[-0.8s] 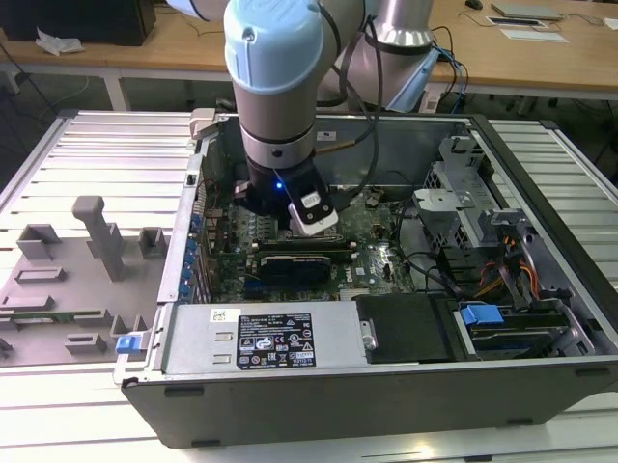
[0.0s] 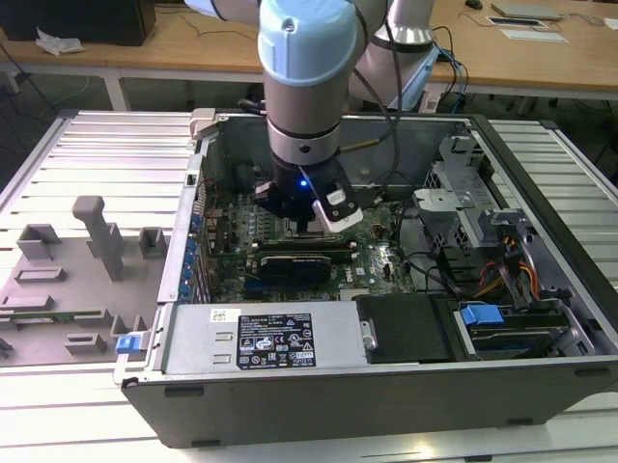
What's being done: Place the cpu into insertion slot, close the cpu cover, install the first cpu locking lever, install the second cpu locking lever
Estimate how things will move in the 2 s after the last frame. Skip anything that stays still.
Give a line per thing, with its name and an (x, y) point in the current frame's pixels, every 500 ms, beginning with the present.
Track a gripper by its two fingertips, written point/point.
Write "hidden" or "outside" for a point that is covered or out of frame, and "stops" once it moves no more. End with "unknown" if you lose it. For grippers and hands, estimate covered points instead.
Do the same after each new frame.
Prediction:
gripper: (303, 229)/(303, 229) (308, 227)/(308, 227) (308, 221)/(307, 221) (311, 218)/(311, 218) (312, 216)/(312, 216)

